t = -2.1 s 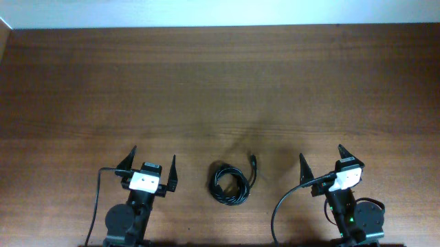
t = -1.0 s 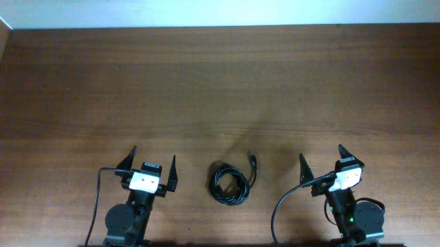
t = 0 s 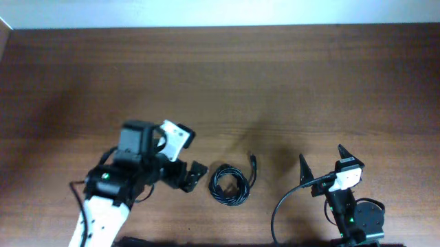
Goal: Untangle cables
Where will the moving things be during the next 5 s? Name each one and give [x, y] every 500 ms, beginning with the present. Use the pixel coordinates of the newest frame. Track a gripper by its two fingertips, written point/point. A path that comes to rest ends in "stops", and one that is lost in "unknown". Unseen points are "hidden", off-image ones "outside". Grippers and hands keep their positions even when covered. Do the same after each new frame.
tangled black cable bundle: [232, 183] [232, 183] [232, 183] [241, 181] [251, 144] [260, 90] [261, 79] [256, 96] [254, 105] [253, 103] [257, 78]
robot's left gripper: [176, 153]/[204, 169] [210, 157]/[233, 174] [213, 155]/[235, 171] [222, 173]/[225, 175] [246, 134]/[247, 134] [248, 86]/[249, 87] [235, 51]/[258, 77] [223, 68]/[223, 68] [227, 75]/[251, 88] [238, 93]/[247, 99] [248, 68]/[249, 68]
robot's right gripper: [301, 154]/[337, 146] [301, 154]/[337, 145] [301, 154]/[337, 145] [301, 154]/[337, 145] [301, 154]/[337, 145] [300, 152]/[336, 141] [271, 68]/[299, 55] [290, 69]/[325, 62] [298, 69]/[334, 64] [301, 70]/[338, 65] [301, 69]/[338, 65]

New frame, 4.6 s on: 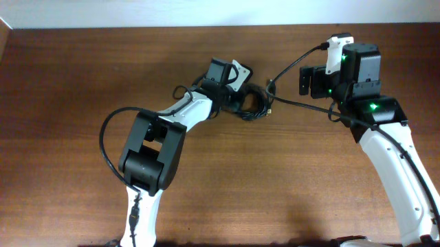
tangled black cable bundle: [253, 102] [258, 72] [261, 49] [264, 48] [265, 49] [270, 53] [273, 59] [265, 66] [257, 73] [224, 86] [221, 80]
robot's left gripper: [243, 94]/[244, 94] [250, 49]/[251, 50] [245, 45]/[246, 45] [252, 50]/[253, 50] [257, 47]/[257, 47] [249, 45]/[250, 45] [274, 57]/[274, 57] [255, 49]/[256, 50] [245, 66]/[246, 66] [204, 82]/[205, 82] [201, 75]/[202, 75]
robot's right gripper: [301, 70]/[338, 65] [297, 66]/[333, 61] [279, 58]/[304, 62] [264, 58]/[280, 60] [271, 63]/[271, 63] [269, 65]/[300, 55] [291, 65]/[327, 62] [296, 65]/[301, 63] [264, 85]/[280, 82] [213, 125]/[230, 123] [207, 117]/[221, 117]

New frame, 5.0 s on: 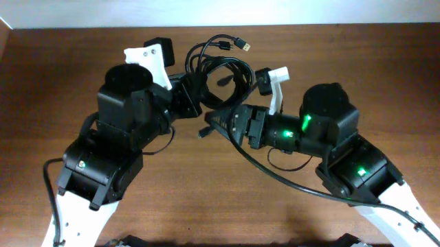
tangled black cable bundle: [221, 80] [224, 82] [227, 85] [222, 85] [217, 80] [207, 73] [198, 80] [210, 97] [227, 115] [231, 121] [235, 127]
robot's left gripper: [201, 75]/[202, 75] [194, 87]/[195, 87] [210, 83]/[210, 83] [206, 81]/[207, 81] [195, 80]/[196, 80] [182, 77]/[182, 76] [171, 70]/[172, 69] [171, 90]/[172, 89] [219, 108]/[220, 109] [232, 119]/[233, 119] [200, 128]/[201, 127]
robot's right gripper: [207, 117]/[221, 117] [212, 106]/[225, 108] [216, 96]/[228, 99] [218, 100]/[218, 100] [205, 114]/[206, 114] [200, 141]/[200, 140] [200, 154]/[220, 125] [249, 116]/[286, 116] [255, 149]/[286, 123] [265, 132]/[266, 132] [272, 135]/[273, 135]

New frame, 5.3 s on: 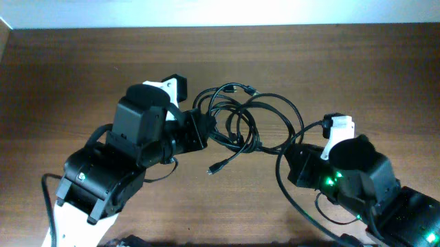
tangled black cable bundle: [243, 124] [222, 111] [234, 123] [233, 126] [228, 128] [230, 128] [213, 123] [230, 123] [241, 136] [244, 142] [245, 144]
robot's left gripper: [210, 120]/[211, 120] [194, 110]/[195, 110] [211, 121]/[212, 121] [218, 126]/[219, 126] [206, 126]/[206, 126] [184, 122]/[185, 122] [181, 119]/[182, 118] [208, 119]/[209, 119] [198, 117]/[227, 124] [183, 116]/[222, 120] [214, 106]/[247, 118]
robot's right gripper: [288, 147]/[289, 148] [251, 143]/[273, 133] [229, 152]/[257, 127] [233, 124]/[253, 116] [246, 122]/[246, 122] [294, 138]/[296, 137] [293, 147]/[333, 143] [244, 153]/[277, 136] [242, 149]/[243, 148] [252, 154]/[252, 154] [250, 155]/[251, 155]

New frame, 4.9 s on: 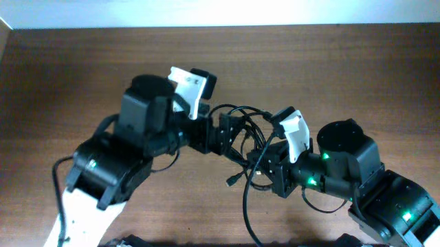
tangled black cable bundle: [245, 143] [242, 145] [237, 149] [236, 152] [243, 161] [240, 166] [238, 170] [245, 159] [258, 153] [213, 145] [209, 136]
robot's left gripper: [208, 110]/[243, 124] [186, 117]/[223, 123] [172, 130]/[204, 134] [160, 139]/[188, 126] [207, 115]/[239, 139] [237, 139]/[243, 184] [241, 162]/[241, 163] [242, 149]/[243, 149] [246, 147]/[246, 148] [203, 127]/[203, 127] [196, 124]/[196, 124]
robot's right gripper: [250, 154]/[250, 154] [250, 157]/[251, 156] [248, 151]/[249, 151] [255, 154]/[255, 154] [262, 166]/[262, 166] [253, 169]/[254, 169] [244, 178]/[251, 167] [257, 153]/[289, 140] [300, 136]/[337, 142] [353, 134]/[392, 151] [329, 137]/[366, 149]

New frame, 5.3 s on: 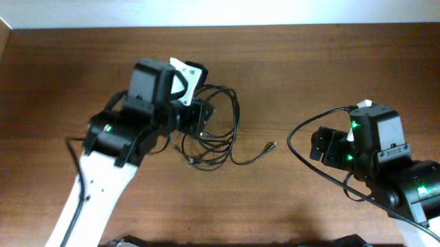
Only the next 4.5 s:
tangled black cable bundle: [214, 132] [217, 153] [205, 156] [203, 158] [203, 158] [203, 158] [209, 157] [239, 146] [249, 139] [254, 134]
robot's left gripper: [200, 107]/[208, 110] [197, 120]/[230, 125] [123, 128]/[159, 117] [118, 108]/[154, 106] [118, 107]/[153, 109] stops
robot's right gripper: [314, 137]/[349, 146] [310, 141]/[347, 148] [271, 148]/[303, 140] [210, 175]/[234, 155] [191, 193]/[200, 158] [187, 188]/[191, 159] [180, 184]/[182, 167] [231, 152]/[231, 152] [332, 80]/[332, 80] outside

